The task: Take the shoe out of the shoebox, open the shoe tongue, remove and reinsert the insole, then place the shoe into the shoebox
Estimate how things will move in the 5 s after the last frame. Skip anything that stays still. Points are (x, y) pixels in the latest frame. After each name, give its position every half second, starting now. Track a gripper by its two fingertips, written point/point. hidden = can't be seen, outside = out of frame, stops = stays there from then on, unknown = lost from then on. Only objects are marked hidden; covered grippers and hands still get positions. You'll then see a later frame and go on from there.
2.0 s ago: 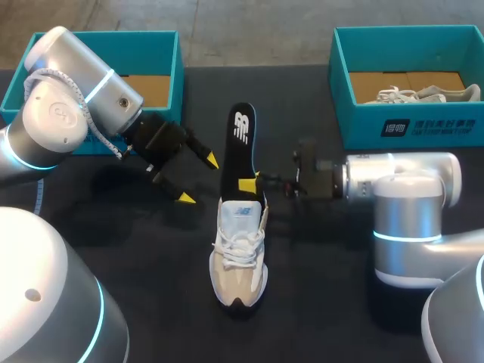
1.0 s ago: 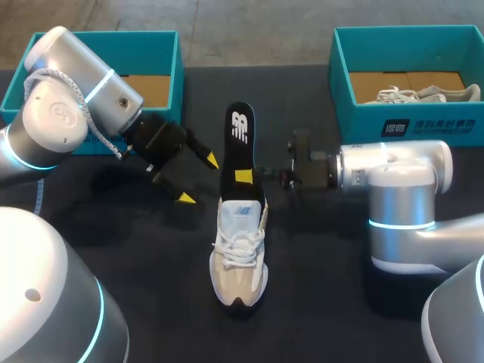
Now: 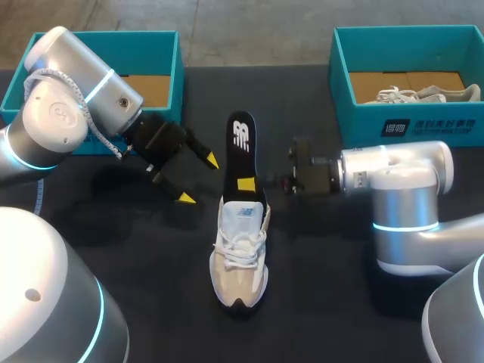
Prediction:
black insole: (243, 181) (242, 188) (242, 193) (241, 194) (240, 193) (240, 194) (240, 196) (242, 201) stops
robot's right gripper: (238, 184)/(238, 184) (238, 192)/(238, 192) (238, 201)/(239, 201) (238, 201)/(238, 200) (235, 197)/(236, 195) (230, 189)/(231, 187) (229, 187)/(230, 187) (233, 195)/(233, 195) (234, 203)/(234, 202) (232, 199)/(233, 197) (232, 194)/(233, 192)

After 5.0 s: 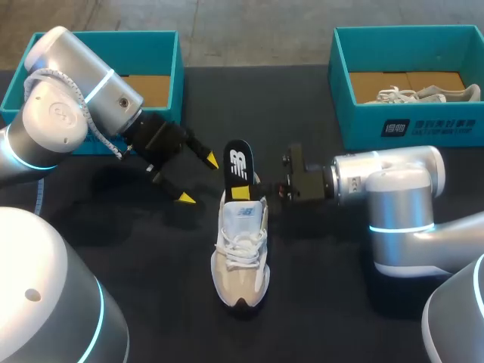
black insole: (240, 205) (240, 205) (241, 209) (242, 215) (243, 217) (242, 215) (241, 215) (242, 219) (242, 224) stops
robot's right gripper: (232, 194)/(233, 192) (233, 190)/(233, 190) (234, 194)/(235, 194) (235, 204)/(236, 204) (234, 206)/(234, 206) (232, 199)/(234, 198) (233, 191)/(233, 191) (233, 194)/(233, 194) (233, 205)/(233, 205) (232, 205)/(233, 205) (231, 196)/(232, 196)

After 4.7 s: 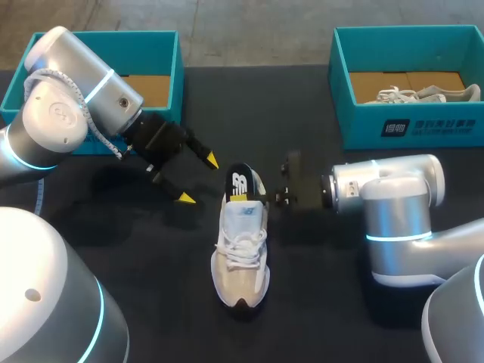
black insole: (240, 224) (240, 224) (241, 226) (241, 229) (242, 230) (242, 231) (241, 231) (241, 234) stops

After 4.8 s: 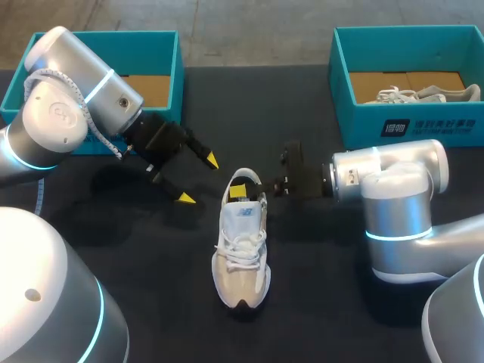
robot's left gripper: (214, 170)/(194, 201) (214, 170)/(194, 201) (214, 170)/(194, 201) (214, 170)/(194, 201) (214, 170)/(194, 201) (214, 170)/(194, 201) (214, 170)/(194, 201) (214, 170)/(194, 201) (214, 170)/(194, 201) (212, 172)/(192, 202) (195, 163)/(170, 191)
robot's right gripper: (230, 193)/(234, 193) (232, 198)/(233, 198) (230, 192)/(234, 191) (230, 187)/(236, 186) (233, 187)/(244, 184) (238, 185)/(253, 182) (253, 182)/(272, 178) (260, 176)/(282, 175) (255, 173)/(282, 171) (249, 173)/(278, 168) (232, 171)/(265, 166)

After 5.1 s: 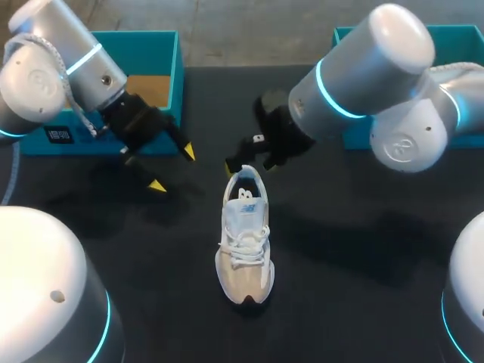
robot's left gripper: (190, 161)/(165, 189) (170, 156)/(143, 184) (156, 151)/(130, 179) (155, 150)/(128, 178) (142, 145)/(119, 172) stops
robot's right gripper: (229, 173)/(263, 167) (232, 178)/(251, 174) (241, 180)/(241, 180) (239, 183)/(239, 183) (242, 186)/(242, 186) (244, 186)/(244, 186) (244, 185)/(244, 185) (246, 191)/(246, 191) (243, 196)/(243, 196) (241, 187)/(241, 187) (242, 187)/(242, 187)

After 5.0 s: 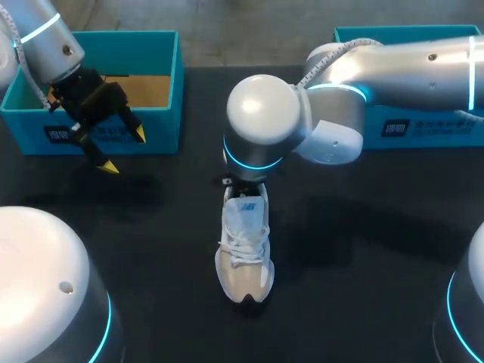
robot's right gripper: (242, 187)/(242, 187) (245, 200)/(245, 200) (242, 197)/(242, 197) (241, 204)/(241, 204) (239, 197)/(239, 197) (242, 198)/(244, 198) (240, 208)/(253, 206) (228, 213)/(260, 210) (223, 217)/(264, 213) (220, 222)/(261, 220) (216, 222)/(259, 220)

